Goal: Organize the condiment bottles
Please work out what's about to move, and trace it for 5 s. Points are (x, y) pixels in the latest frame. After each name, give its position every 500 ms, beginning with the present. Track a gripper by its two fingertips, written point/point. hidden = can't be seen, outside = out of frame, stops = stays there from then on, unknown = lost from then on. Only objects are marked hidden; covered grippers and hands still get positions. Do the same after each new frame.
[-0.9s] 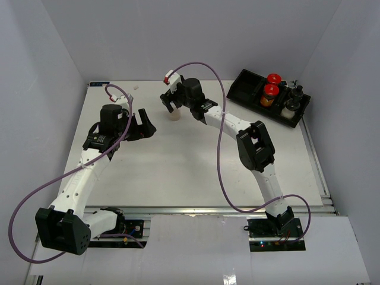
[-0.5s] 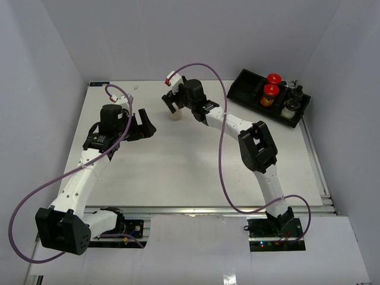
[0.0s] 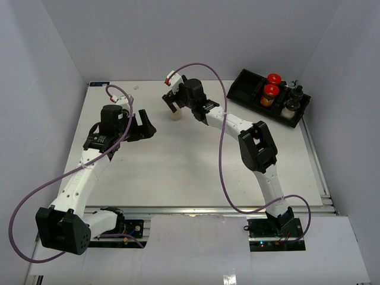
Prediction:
clear jar of beige seasoning: (176, 110) (176, 110) (176, 110) (176, 110) (196, 109) (230, 89) (240, 83) (244, 82) stops
robot's left gripper: (138, 132)/(155, 129) (138, 132)/(155, 130) (138, 131)/(155, 129) (138, 131)/(155, 129) (138, 132)/(155, 130) (140, 132)/(157, 130) (141, 132)/(158, 130) (142, 132)/(158, 130) (142, 131)/(158, 130) (142, 131)/(159, 129) (145, 125)/(161, 123)
robot's right gripper: (167, 101)/(179, 89) (166, 100)/(178, 87) (166, 102)/(178, 89) (168, 101)/(178, 90) (192, 94)/(203, 85) (230, 72)/(244, 65) (237, 71)/(250, 66) (240, 65)/(254, 61) (240, 72)/(253, 68) (240, 71)/(257, 66) (254, 71)/(273, 71)

